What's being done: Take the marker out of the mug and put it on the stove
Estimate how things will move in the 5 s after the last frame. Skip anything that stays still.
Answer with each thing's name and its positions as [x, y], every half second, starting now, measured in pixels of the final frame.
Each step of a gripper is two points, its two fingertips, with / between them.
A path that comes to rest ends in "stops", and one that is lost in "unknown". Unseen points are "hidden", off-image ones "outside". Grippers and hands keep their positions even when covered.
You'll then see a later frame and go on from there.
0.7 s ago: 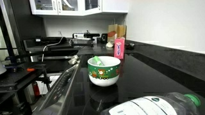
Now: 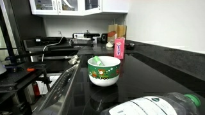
green and white marker: [102, 66] [102, 66] [102, 66] [102, 66] [102, 66] [103, 66] [104, 66] [107, 54] [114, 40] [120, 45] [122, 55]
gripper: outside [45, 3]/[65, 4] [70, 29]/[89, 27] [91, 52]/[100, 50] [95, 61]/[106, 58] [94, 63]/[103, 61] [96, 63]/[100, 62] [98, 51]/[101, 50] [102, 33]/[105, 33] [113, 45]/[114, 45] [114, 59]/[115, 58]

